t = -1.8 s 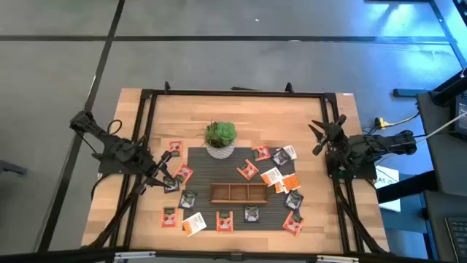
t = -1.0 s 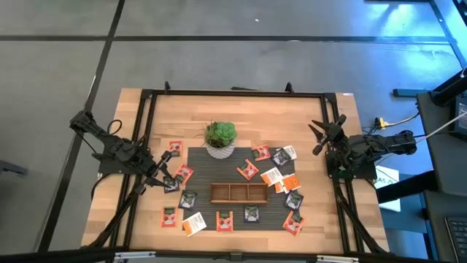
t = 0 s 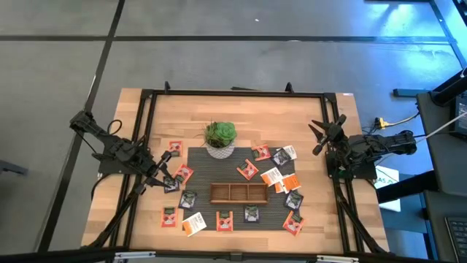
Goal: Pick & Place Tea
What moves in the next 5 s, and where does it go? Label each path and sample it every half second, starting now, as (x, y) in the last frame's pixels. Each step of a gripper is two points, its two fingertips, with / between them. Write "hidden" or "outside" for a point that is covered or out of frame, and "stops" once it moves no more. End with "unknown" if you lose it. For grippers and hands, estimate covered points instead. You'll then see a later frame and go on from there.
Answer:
robot's left gripper: (175, 183)/(171, 188) (175, 183)/(171, 188) (175, 183)/(171, 188) (175, 182)/(171, 188) (169, 177)/(166, 183) (179, 153)/(177, 159) (187, 159)/(185, 164) (193, 153)/(193, 158) stops
robot's right gripper: (309, 124)/(312, 121) (309, 124)/(312, 121) (309, 124)/(312, 120) (310, 123)/(313, 119) (309, 132)/(309, 128) (286, 135)/(287, 132) (274, 140)/(278, 134) (278, 148)/(284, 143) (281, 156)/(288, 151) (283, 158)/(287, 155) (285, 157)/(285, 157)

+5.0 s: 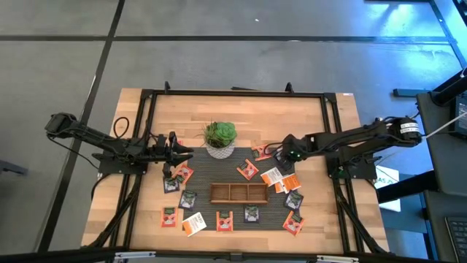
dark purple tea packet: (282, 157) (273, 150) (256, 153) (253, 157) (252, 159) (252, 160) (253, 164) (254, 167) (254, 168) (252, 166) (254, 176)
robot's left gripper: (194, 151)/(193, 156) (194, 150)/(193, 155) (226, 158)/(226, 163) (246, 163)/(247, 168) (249, 161)/(250, 166) (249, 159)/(249, 160) (249, 165)/(249, 165) (250, 168)/(250, 168) (250, 168)/(250, 169) (248, 168)/(248, 171) (230, 165)/(230, 172)
robot's right gripper: (285, 157)/(285, 157) (273, 148)/(273, 147) (256, 150)/(256, 150) (254, 153)/(254, 152) (255, 155)/(255, 155) (254, 157)/(254, 156) (261, 165)/(262, 157) (259, 170)/(260, 158) (259, 168)/(259, 165) (261, 166)/(261, 165) (263, 179)/(263, 179)

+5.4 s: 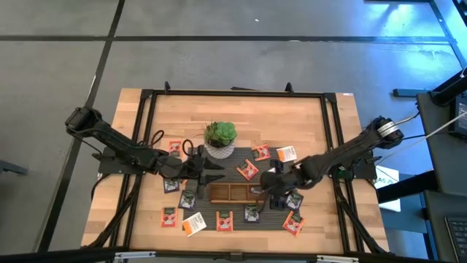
white and orange tea packet: (271, 177) (271, 177) hidden hidden (271, 177) (271, 177) (271, 175) (271, 170) (272, 167) (273, 164) (261, 171)
robot's left gripper: (225, 169)/(225, 175) (225, 169)/(225, 175) (225, 169)/(225, 175) (225, 170)/(225, 176) (226, 171)/(226, 177) (228, 165)/(228, 171) (227, 164)/(228, 170) (227, 165)/(227, 170) (227, 164)/(227, 169) (230, 158)/(231, 161) (237, 164)/(238, 164)
robot's right gripper: (263, 190)/(263, 189) (263, 188)/(263, 187) (264, 188)/(264, 182) (270, 174)/(270, 166) (278, 176)/(278, 168) (276, 184)/(274, 178) (273, 185)/(271, 181) (271, 180)/(270, 177) (270, 177)/(270, 177) (273, 169)/(273, 169) (259, 178)/(259, 178)

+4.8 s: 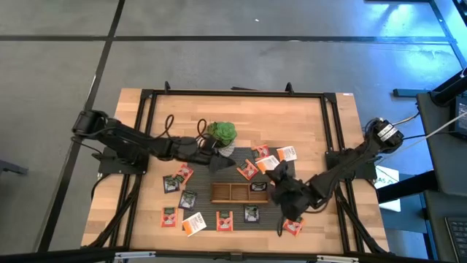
white and orange tea packet: (268, 164) (252, 181) (243, 184) (241, 183) (241, 180) (240, 178) (239, 175) (239, 172) (236, 172) stops
robot's left gripper: (235, 162)/(236, 164) (237, 168)/(237, 169) (236, 175)/(236, 176) (235, 176)/(235, 177) (235, 177)/(235, 178) (235, 177)/(235, 177) (236, 174)/(236, 174) (234, 172)/(234, 173) (233, 173)/(233, 173) stops
robot's right gripper: (266, 172)/(266, 172) (253, 190)/(253, 190) (246, 196)/(246, 196) (244, 190)/(244, 190) (242, 188)/(242, 188) (242, 189)/(242, 188) (260, 188)/(258, 179) (252, 176)/(252, 166) (243, 173)/(243, 163) (244, 176)/(243, 167) (246, 179)/(246, 170)

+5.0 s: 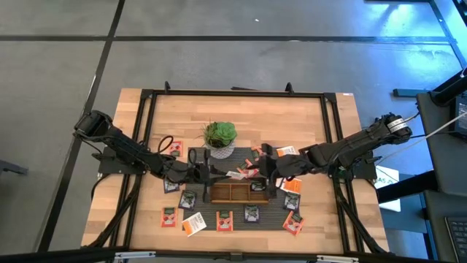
white and orange tea packet: (235, 175) (235, 175) (235, 175) (237, 180) (239, 184) stops
robot's left gripper: (232, 176)/(232, 176) (232, 176)/(232, 176) (232, 176)/(232, 176) (227, 176)/(227, 185) (222, 175)/(222, 185) (222, 178)/(222, 187) (222, 178)/(221, 188) (218, 172)/(219, 181) (196, 172)/(198, 179) (199, 170)/(201, 177) (207, 170)/(209, 177)
robot's right gripper: (246, 179)/(246, 170) (243, 177)/(243, 173) (243, 176)/(243, 176) (248, 177)/(248, 177) (246, 189)/(246, 189) (244, 187)/(244, 186) (246, 182)/(245, 177) (259, 169)/(259, 164) (267, 163)/(268, 158) (287, 147)/(290, 143) (290, 148)/(296, 143)

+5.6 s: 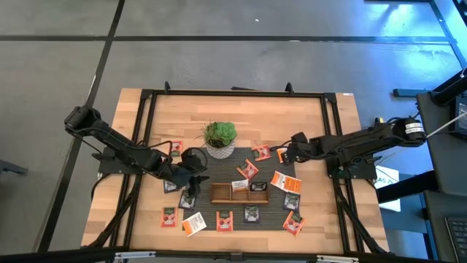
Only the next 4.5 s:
white and orange tea packet: (287, 154) (287, 155) (286, 154) (278, 153) (258, 162) (242, 180) (239, 186) stops
robot's right gripper: (286, 154)/(294, 151) (289, 154)/(294, 152) (291, 152)/(292, 152) (284, 146)/(284, 146) (262, 154)/(262, 154) (242, 178)/(242, 178) (241, 181)/(241, 181) (241, 183)/(241, 182) (241, 183)/(241, 181) (246, 182)/(246, 180)

